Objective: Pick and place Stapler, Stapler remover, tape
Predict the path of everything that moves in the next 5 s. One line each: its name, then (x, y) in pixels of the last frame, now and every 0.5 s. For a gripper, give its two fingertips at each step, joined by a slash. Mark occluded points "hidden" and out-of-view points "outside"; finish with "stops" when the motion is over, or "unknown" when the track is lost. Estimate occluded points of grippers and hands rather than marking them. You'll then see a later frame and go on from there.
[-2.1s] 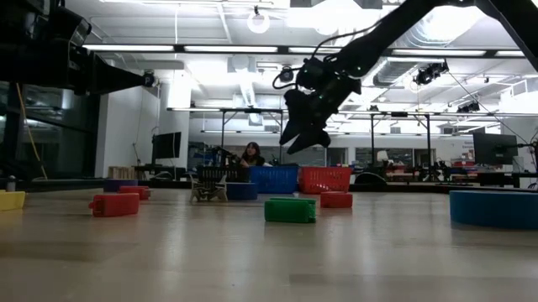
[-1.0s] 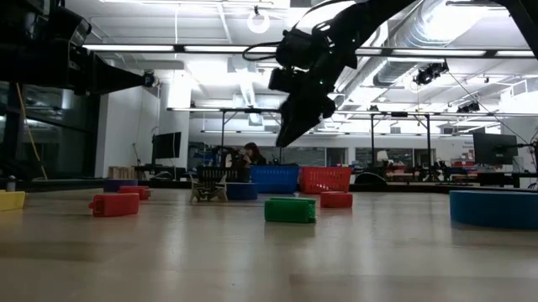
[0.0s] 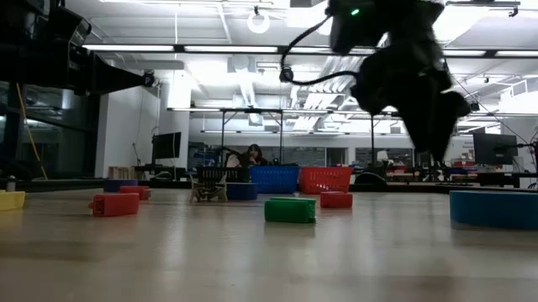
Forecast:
light blue tape roll: (501, 209) (501, 209) (502, 209) (502, 206) (469, 187) (319, 125) (284, 130) (270, 159) hidden hidden hidden
robot's right gripper: (423, 152)/(439, 160) (504, 171)/(506, 181) (503, 195)/(507, 202) (521, 210)/(524, 212) (471, 196)/(472, 197) (325, 130)/(327, 131) (291, 132)/(293, 132) (277, 159)/(279, 160) (287, 170)/(289, 170) (288, 172)/(290, 172) (282, 171)/(293, 172)

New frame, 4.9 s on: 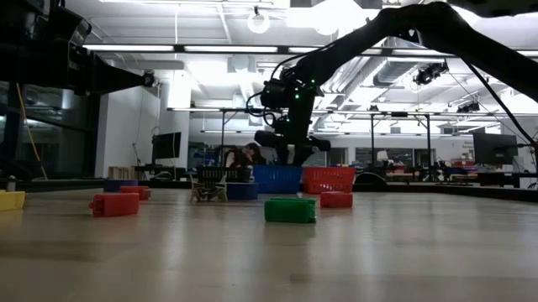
robot's left gripper: (144, 83)/(144, 83) (144, 83)/(144, 83) (144, 83)/(144, 83) (144, 83)/(144, 83) (145, 82)/(145, 82) (144, 78)/(144, 78) (140, 72)/(140, 72) (151, 70)/(146, 63) (178, 90)/(165, 90) (190, 114)/(175, 113) (204, 144)/(185, 146)
robot's right gripper: (283, 172)/(292, 173) (273, 148)/(285, 150) (293, 122)/(301, 125) (354, 121)/(355, 125) (370, 124)/(370, 130) (350, 112)/(355, 120) (349, 112)/(355, 121) (352, 115)/(356, 122) (361, 121)/(363, 126) (370, 126)/(370, 130) (372, 127)/(372, 131)

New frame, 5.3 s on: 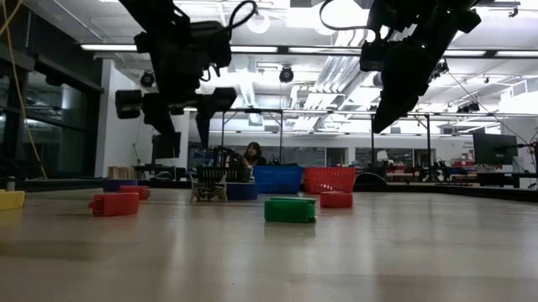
beige staple remover: (208, 190) (208, 190) (208, 190) (208, 190) (214, 190) (219, 190) (247, 179) (291, 130) (316, 95) (320, 88) (321, 89)
robot's left gripper: (205, 149)/(179, 153) (210, 177)/(180, 182) (217, 183)/(186, 190) (217, 192)/(186, 197) (223, 188)/(200, 193) (221, 201)/(204, 204) (231, 198)/(221, 201) (297, 127)/(293, 130) (309, 99)/(307, 102) (313, 93)/(313, 96) (312, 94)/(312, 97)
robot's right gripper: (374, 127)/(374, 132) (375, 127)/(375, 132) (377, 127)/(376, 133) (377, 128)/(376, 133) (377, 127)/(376, 133) (377, 127)/(377, 133) (376, 127)/(375, 133) (339, 103)/(339, 107) (326, 91)/(326, 92) (320, 91)/(321, 90) (320, 91)/(320, 90)

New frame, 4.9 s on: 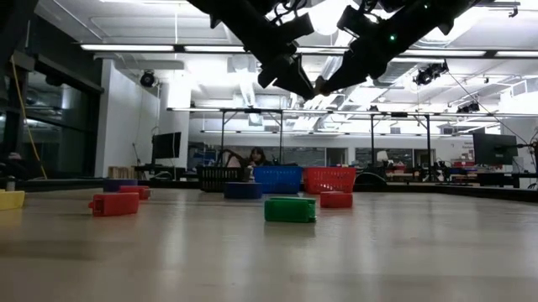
beige staple remover: (320, 87) (322, 96) (325, 117) (329, 151) (330, 165) hidden hidden hidden hidden hidden hidden
robot's left gripper: (312, 94)/(312, 97) (307, 95)/(306, 101) (280, 105)/(276, 112) (247, 109)/(243, 113) (230, 132)/(226, 135) (222, 124)/(219, 127) (210, 120)/(210, 122) (213, 118)/(212, 120) (213, 115)/(213, 116) stops
robot's right gripper: (320, 91)/(321, 91) (319, 89)/(320, 89) (334, 115)/(337, 116) (327, 153)/(332, 155) (326, 162)/(332, 164) (328, 157)/(338, 159) (325, 147)/(335, 150) (324, 122)/(323, 130) (358, 150)/(339, 152) (345, 142)/(322, 139) (348, 179)/(322, 174)

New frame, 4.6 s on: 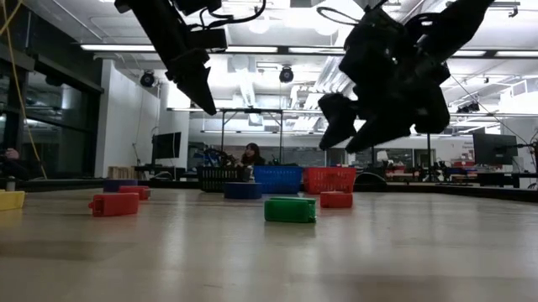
red mini stapler: (336, 200) (336, 200) (336, 200) (335, 200) (334, 200) (333, 200) (293, 201) (283, 201) (283, 201) (282, 201) (278, 194)
robot's left gripper: (212, 113)/(214, 114) (212, 113)/(214, 114) (211, 113)/(213, 114) (209, 114)/(211, 116) (209, 114)/(211, 116) (209, 114)/(211, 116) (209, 114)/(211, 116) (203, 117)/(204, 119) stops
robot's right gripper: (346, 149)/(322, 146) (349, 182)/(323, 177) (359, 203)/(329, 196) (358, 210)/(332, 205) (356, 211)/(342, 209) (351, 211)/(343, 210) (347, 212)/(345, 211) (337, 202)/(318, 196) (318, 201)/(296, 193) (314, 203)/(299, 197) (305, 199)/(304, 199)

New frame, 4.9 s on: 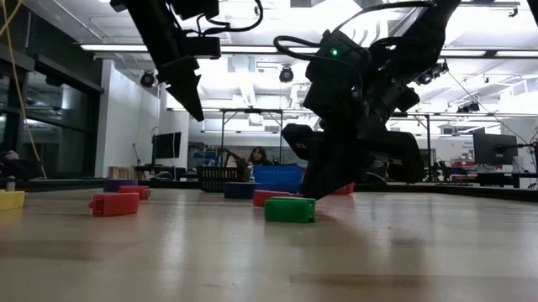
red mini stapler: (278, 200) (278, 171) (275, 133) (273, 103) (270, 88) (265, 86) (264, 85) (262, 81) (261, 77) (260, 71) (256, 65)
robot's left gripper: (201, 118)/(202, 120) (207, 115)/(209, 117) (250, 86)/(249, 86) (256, 79)/(255, 78) (254, 77)/(256, 79) (251, 78)/(256, 80) (244, 79)/(251, 82) (243, 79)/(251, 81) (245, 77)/(254, 78) (247, 73)/(256, 74) (249, 73)/(258, 73)
robot's right gripper: (306, 200)/(303, 199) (311, 195)/(311, 195) (300, 132)/(300, 132) (287, 93)/(287, 93) (283, 87)/(283, 87) (273, 80)/(273, 80) (278, 87)/(278, 87) (270, 72)/(270, 72) (273, 75)/(273, 75) (269, 72)/(269, 72) (263, 64)/(263, 64)

